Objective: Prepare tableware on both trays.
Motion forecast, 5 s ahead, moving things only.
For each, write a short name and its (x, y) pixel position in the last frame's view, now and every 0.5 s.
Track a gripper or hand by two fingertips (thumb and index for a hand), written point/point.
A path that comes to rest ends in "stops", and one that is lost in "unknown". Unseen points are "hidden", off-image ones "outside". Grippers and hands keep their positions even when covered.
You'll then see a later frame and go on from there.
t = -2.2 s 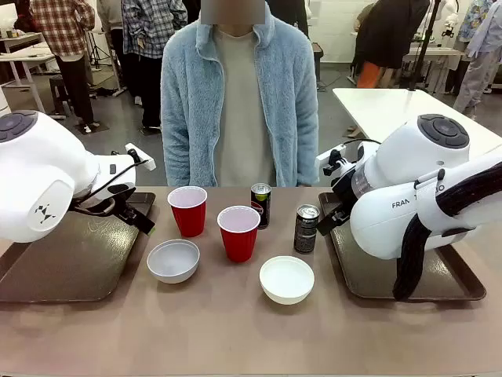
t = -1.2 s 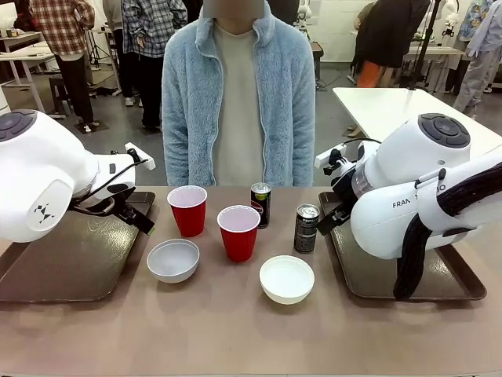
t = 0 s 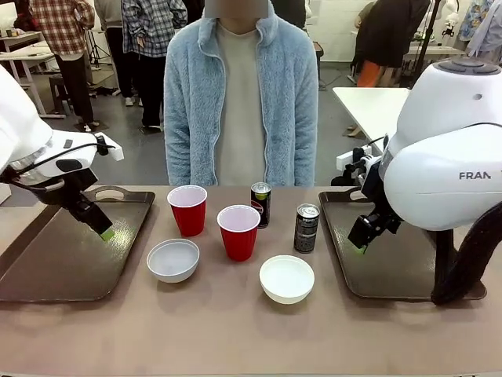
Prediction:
red plastic cup: (187, 210) (187, 210) (187, 210) (187, 210) (187, 210) (187, 210) (187, 210) (187, 210) (149, 203) (85, 192) (68, 203)
hand on the left: outside outside outside outside outside outside (197, 175)/(183, 184) (200, 193)/(172, 200) (165, 195)/(131, 200) (104, 188)/(71, 189) (94, 200)/(67, 187)
robot's left gripper: (110, 239)/(86, 220) (113, 240)/(91, 223) (66, 234)/(61, 238) (11, 207)/(3, 225) (21, 201)/(9, 221) stops
robot's right gripper: (390, 232)/(358, 250) (384, 229)/(353, 243) (426, 233)/(414, 219) (481, 263)/(469, 241) (493, 266)/(480, 243) (492, 267)/(478, 244) (492, 267)/(478, 244) (491, 267)/(477, 244) (460, 244)/(432, 226) (408, 240)/(365, 237) (380, 248)/(338, 246)

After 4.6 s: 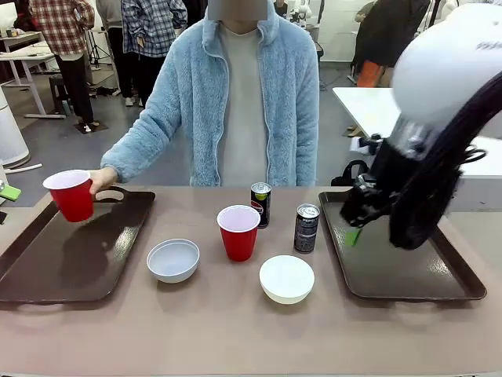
red plastic cup: (71, 195) (67, 205) stops
black Pepsi can: (260, 205) (260, 205) (260, 205) (260, 205) (260, 205) (260, 205) (260, 205) (266, 196) (274, 180) (336, 169) (392, 191)
white bowl: (287, 280) (287, 280) (287, 280) (287, 280) (287, 280) (287, 278) (289, 277) (322, 258) (374, 227) (399, 231) (432, 270)
hand on the right: outside outside outside outside outside (294, 185)/(302, 195) (282, 182)/(295, 190) (272, 176)/(287, 184) (267, 172)/(280, 179) (322, 165)/(342, 172) (378, 190)/(404, 194)
robot's right gripper: (396, 244)/(352, 243) (382, 247)/(340, 246) (349, 250)/(308, 253) (333, 267)/(294, 271) (324, 270)/(296, 272) (316, 274)/(308, 275) (314, 274)/(312, 274) (358, 245)/(356, 245) (419, 218)/(418, 217) (422, 226)/(420, 226) (477, 286)/(475, 285)

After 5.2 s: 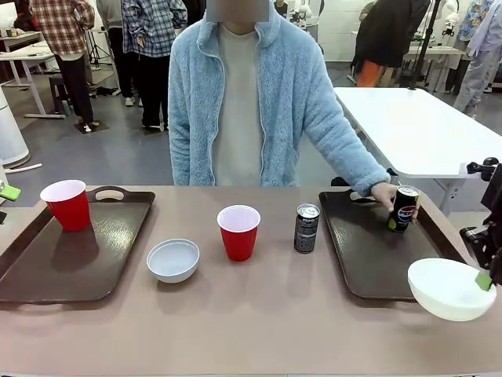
black Pepsi can: (306, 229) (306, 229) (306, 229) (306, 229) (306, 229) (306, 229) (306, 229) (307, 229) (299, 214) (246, 116) (211, 109)
white bowl: (452, 289) (426, 267) (404, 249) (397, 252) (393, 253) stops
hand on the left: outside outside outside outside outside outside (249, 184)/(247, 192) (297, 204)/(297, 224) (300, 197)/(304, 220) (235, 111)/(259, 124) (198, 103)/(225, 109)
robot's left gripper: (18, 200)/(6, 221) (18, 200)/(6, 221) (18, 200)/(6, 221) (18, 200)/(6, 221) (18, 200)/(6, 221) (18, 200)/(6, 221) (18, 200)/(6, 221) (18, 200)/(6, 221) (33, 202)/(14, 217) (67, 207)/(36, 204) (100, 217)/(70, 207)
robot's right gripper: (488, 287)/(486, 287) (469, 276)/(467, 276) (427, 251)/(425, 251) (425, 253)/(407, 249) (426, 254)/(407, 251) (459, 243)/(417, 245) (459, 245)/(415, 245) (458, 245)/(414, 245) (469, 248)/(428, 240) outside outside

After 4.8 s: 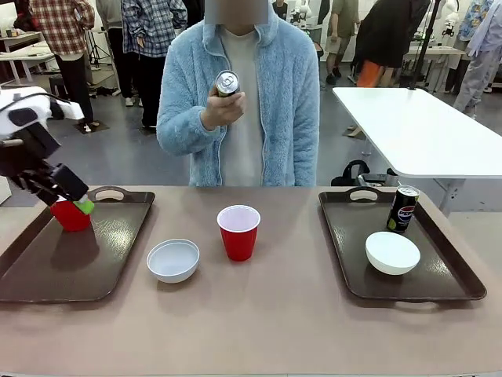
black Pepsi can: (227, 91) (188, 137) (116, 200) (87, 225) stops
hand on the left: (213, 89)/(243, 94) (177, 124)/(198, 131) (122, 196)/(106, 195) (125, 199)/(106, 196) outside outside outside outside outside outside outside
hand on the right: outside outside outside outside outside outside outside outside outside (260, 185)/(272, 196) (232, 215)/(252, 235)
robot's left gripper: (85, 211)/(53, 204) (123, 228)/(95, 215) (52, 241)/(31, 219) outside (29, 243)/(5, 223) (139, 257)/(107, 244) (166, 270)/(134, 259) (167, 270)/(136, 258) (167, 264)/(159, 261) (159, 261)/(158, 260) (154, 256)/(152, 256)

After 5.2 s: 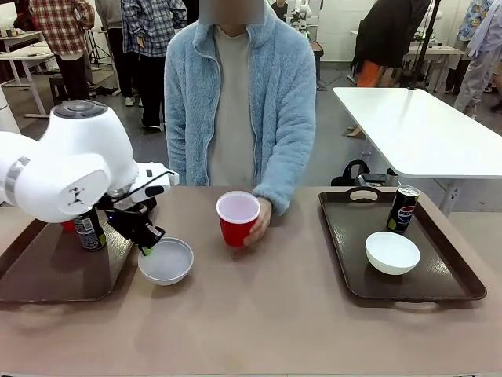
red plastic cup: (238, 218) (249, 92) (279, 117) (367, 199) (367, 203) stops
light grey bowl: (166, 262) (109, 243) (92, 241) (78, 236) (66, 240) (56, 246) (59, 258) (58, 266) (54, 269) stops
hand on the right: (230, 208)/(250, 231) (236, 101)/(245, 114) (264, 123)/(283, 130) (345, 198)/(385, 199) outside outside outside outside outside outside outside
robot's left gripper: (146, 253)/(145, 252) (84, 235)/(82, 235) (74, 235)/(73, 235) (54, 229)/(52, 229) (25, 231)/(24, 231) (36, 244)/(34, 244) (38, 258)/(37, 257) (54, 255)/(25, 250) (54, 251)/(26, 245) (51, 242)/(14, 232) (53, 240)/(16, 232)

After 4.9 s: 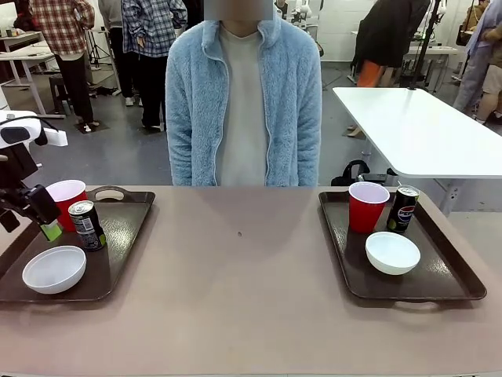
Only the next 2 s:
robot's left gripper: (53, 239)/(15, 231) (54, 240)/(16, 232) (30, 216)/(0, 223) outside outside

